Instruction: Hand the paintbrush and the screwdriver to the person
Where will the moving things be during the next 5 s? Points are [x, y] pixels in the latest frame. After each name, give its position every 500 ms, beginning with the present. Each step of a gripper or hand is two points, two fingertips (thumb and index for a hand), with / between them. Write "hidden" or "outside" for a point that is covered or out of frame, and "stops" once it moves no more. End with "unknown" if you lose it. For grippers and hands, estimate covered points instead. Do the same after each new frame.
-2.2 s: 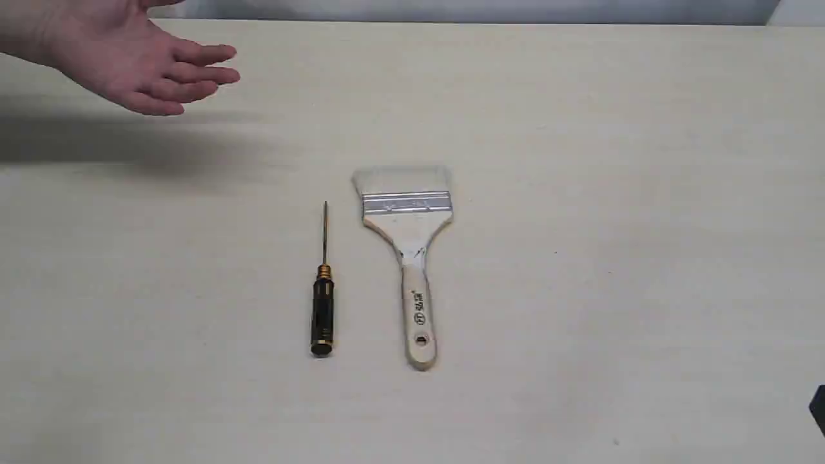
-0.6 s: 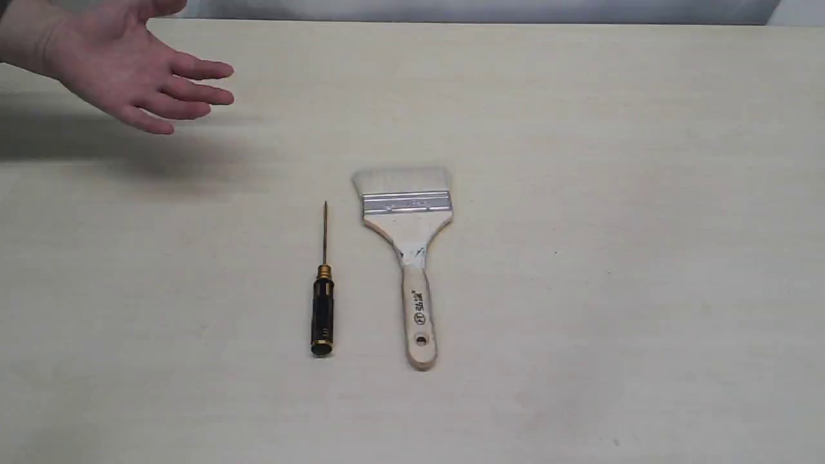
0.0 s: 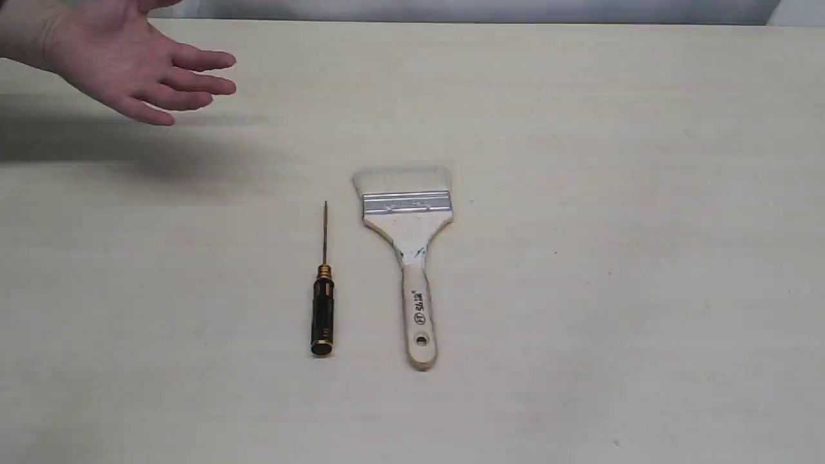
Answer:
person's hand: [181, 0]/[236, 59] [182, 0]/[241, 52] [187, 0]/[242, 54] [189, 5]/[241, 64] [191, 11]/[240, 74] stops
robot's right gripper: outside outside outside outside outside outside [373, 67]/[429, 43] [357, 109]/[415, 87] [370, 202]/[421, 181] [383, 236]/[441, 216] [383, 272]/[440, 250]

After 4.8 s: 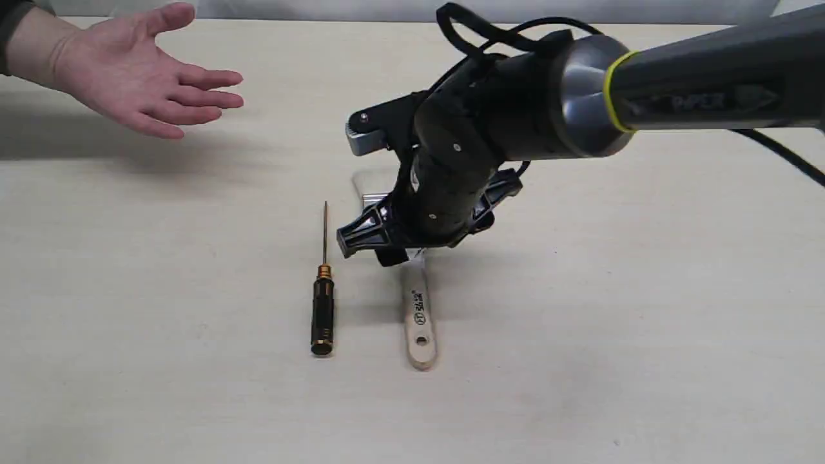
wide wooden paintbrush: [407, 262] [398, 255] [390, 235] [373, 156] [288, 14] [177, 37] [165, 57] hidden hidden hidden hidden
person's hand: [193, 12]/[242, 79] [195, 7]/[244, 72] [196, 1]/[245, 63] [199, 4]/[247, 69] [207, 9]/[261, 67] [210, 27]/[278, 82] [206, 58]/[267, 113] outside outside outside [232, 0]/[293, 15]
robot's right gripper: [384, 257]/[443, 235] [374, 263]/[422, 245] [379, 256]/[415, 241] [367, 167]/[406, 154] outside [127, 54]/[173, 36] [163, 84]/[226, 60] [256, 113]/[325, 86] [267, 210]/[333, 186] [276, 286]/[332, 261] [302, 307]/[330, 293]

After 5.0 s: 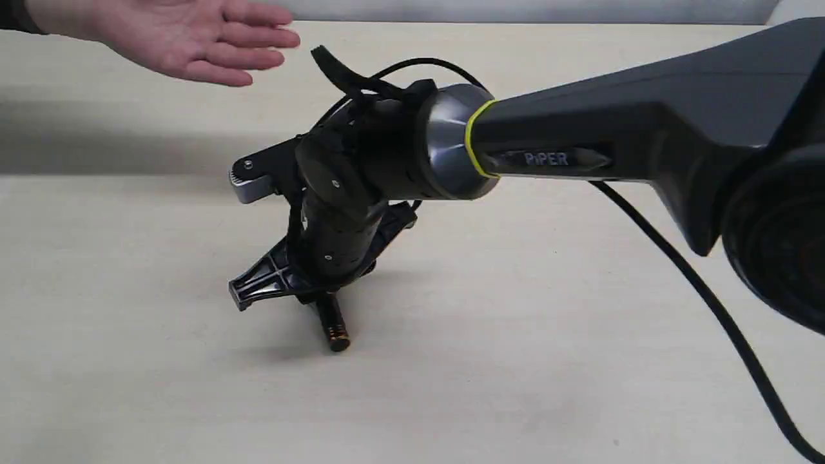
black and gold screwdriver: [321, 278] [342, 302] [293, 148] [236, 115] [179, 81] [110, 165] hidden hidden hidden hidden hidden
person's hand: [232, 0]/[293, 15] [229, 0]/[297, 55] [226, 3]/[291, 72] [211, 15]/[276, 101] [196, 28]/[261, 130] [98, 162]/[159, 219] outside outside outside outside outside
robot's right gripper: [302, 307]/[330, 293] [330, 317]/[349, 306] [278, 172]/[303, 160] [185, 98]/[210, 87] [140, 105]/[191, 81] [186, 96]/[192, 93] [155, 101]/[162, 96] [344, 237]/[350, 231] [466, 314]/[471, 307] [523, 255]/[527, 248] outside

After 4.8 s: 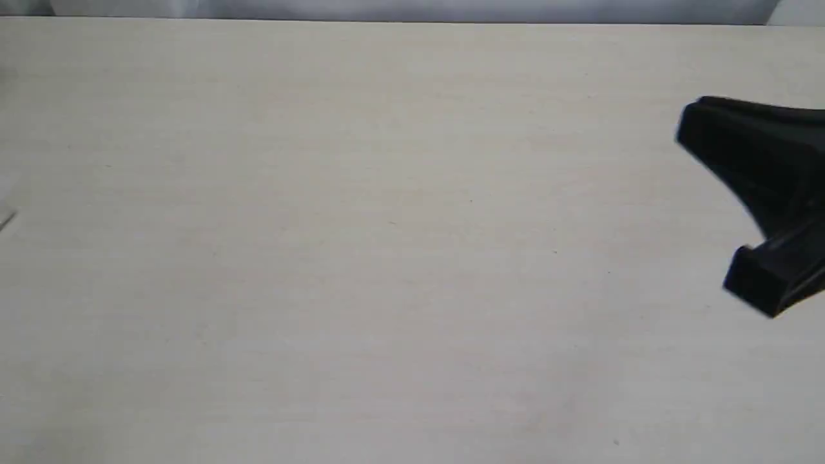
robot's right gripper: [702, 118]/[708, 115] outside outside outside outside outside outside stops

